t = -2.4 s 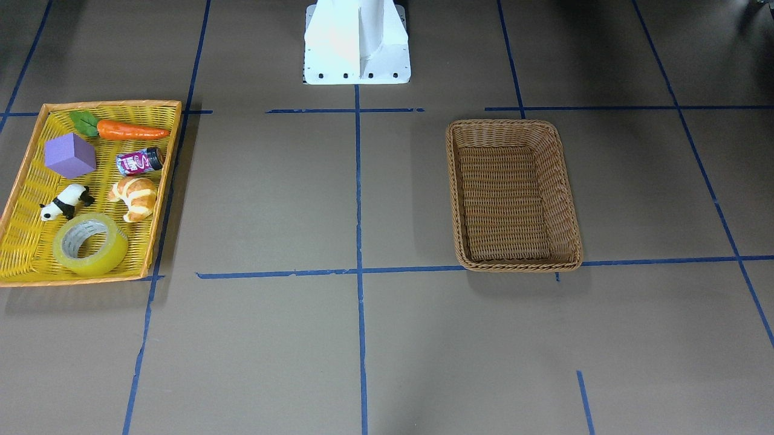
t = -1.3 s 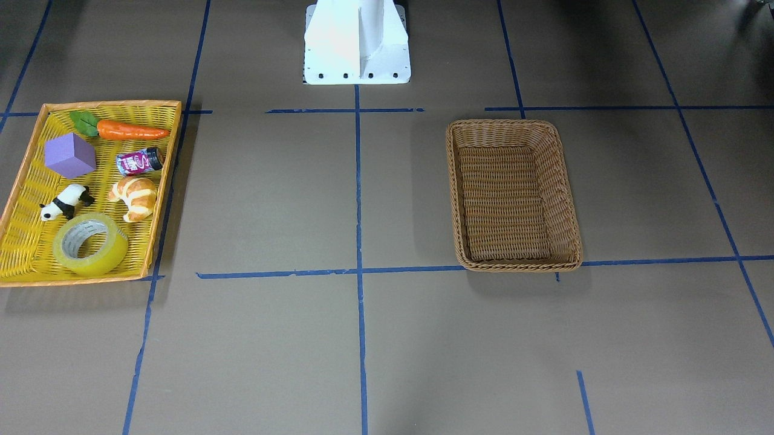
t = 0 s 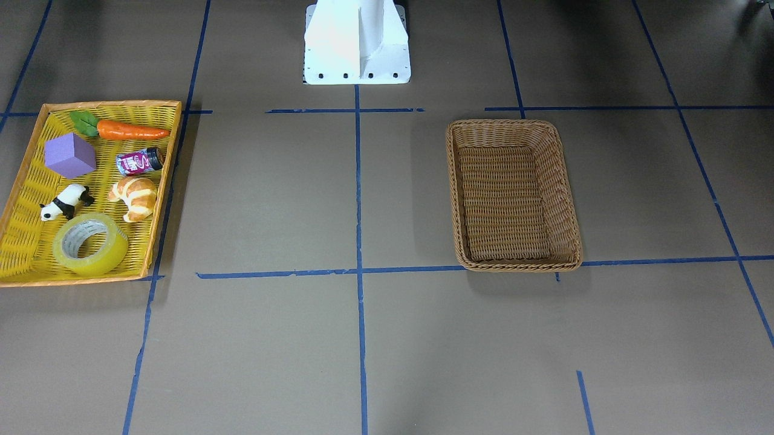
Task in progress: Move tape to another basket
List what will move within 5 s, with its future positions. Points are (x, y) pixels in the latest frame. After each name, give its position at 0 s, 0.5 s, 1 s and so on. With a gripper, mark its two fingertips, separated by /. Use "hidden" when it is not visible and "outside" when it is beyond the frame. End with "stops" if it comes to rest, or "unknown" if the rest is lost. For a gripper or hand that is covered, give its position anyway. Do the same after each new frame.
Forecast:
yellow tape roll: (91, 244) (91, 244) (91, 244) (91, 244) (88, 245) (79, 248) (69, 251) (126, 241) (187, 230) (231, 186) (274, 139)
robot's left gripper: outside outside outside outside outside outside outside outside outside (733, 192)/(697, 183) (604, 176)/(586, 164)
robot's right gripper: outside (7, 228)/outside (77, 240)/(27, 243) (94, 248)/(46, 250) (93, 247)/(48, 249) (80, 250)/(64, 251) (52, 254)/(40, 254) (66, 246)/(54, 247) (166, 232)/(157, 234) (241, 201)/(236, 203) (273, 159)/(270, 163)

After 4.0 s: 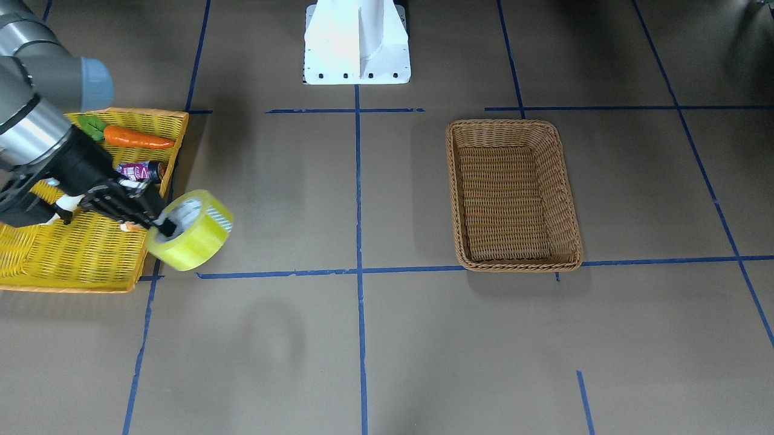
yellow tape roll: (190, 230) (233, 183) (276, 136) (319, 90) (355, 42) (362, 25) (365, 18) stops
robot's left gripper: outside (727, 192)/(692, 183) (597, 174)/(580, 162) (484, 126)/(479, 111) (417, 74)/(412, 53) (404, 49)/(404, 24) (397, 38)/(398, 12) (390, 23)/outside (382, 14)/outside (377, 8)/outside (375, 8)/outside
robot's right gripper: (171, 231)/(162, 232) (244, 199)/(238, 201) (275, 156)/(271, 160) (311, 98)/(307, 103) (342, 54)/(339, 61) (351, 21)/(348, 28) (354, 16)/(350, 23) (352, 20)/(349, 28) (353, 21)/(350, 28) (358, 16)/(355, 23) (359, 9)/(356, 17)

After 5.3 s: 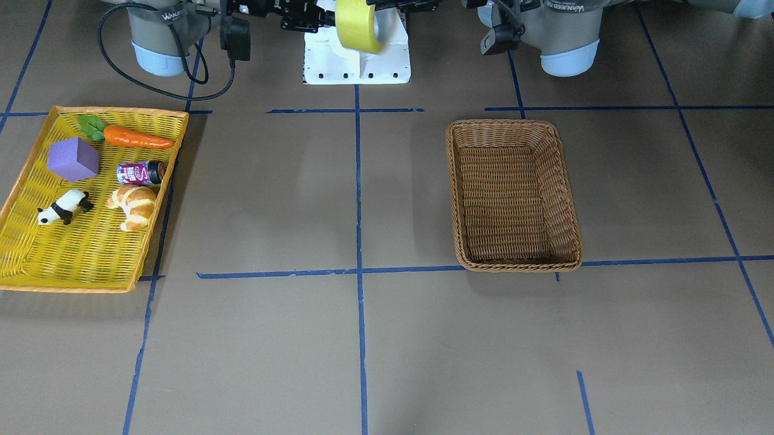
yellow tape roll: (360, 21) (360, 20) (378, 29) (411, 46) (444, 89) (477, 138) (501, 172) (518, 194) (515, 199) (507, 200) (499, 202)
robot's left gripper: (366, 5)/outside (366, 2)/outside (381, 10)/(381, 4) (418, 40)/(418, 35) (441, 87)/(436, 83) (474, 130)/(467, 126) (489, 174)/(481, 171) (500, 192)/(490, 190) (519, 190)/(510, 188) (516, 177)/(502, 175) (554, 165)/(513, 158)
robot's right gripper: outside/(348, 21) outside/(339, 25) outside/(338, 28) (328, 21)/(318, 56) (287, 100)/(260, 128) (218, 173)/(174, 191) (126, 206)/(65, 219) outside outside outside outside

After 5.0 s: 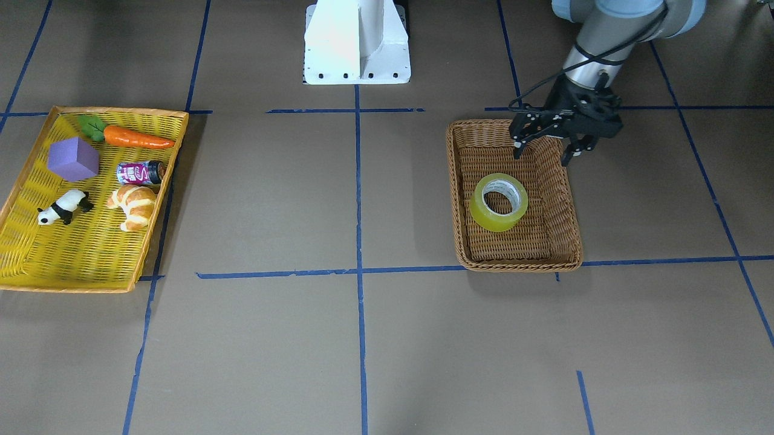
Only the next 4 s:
robot's left gripper: (559, 164)/(516, 157) (656, 164)/(605, 157) (770, 156)/(713, 150) outside outside outside outside outside outside

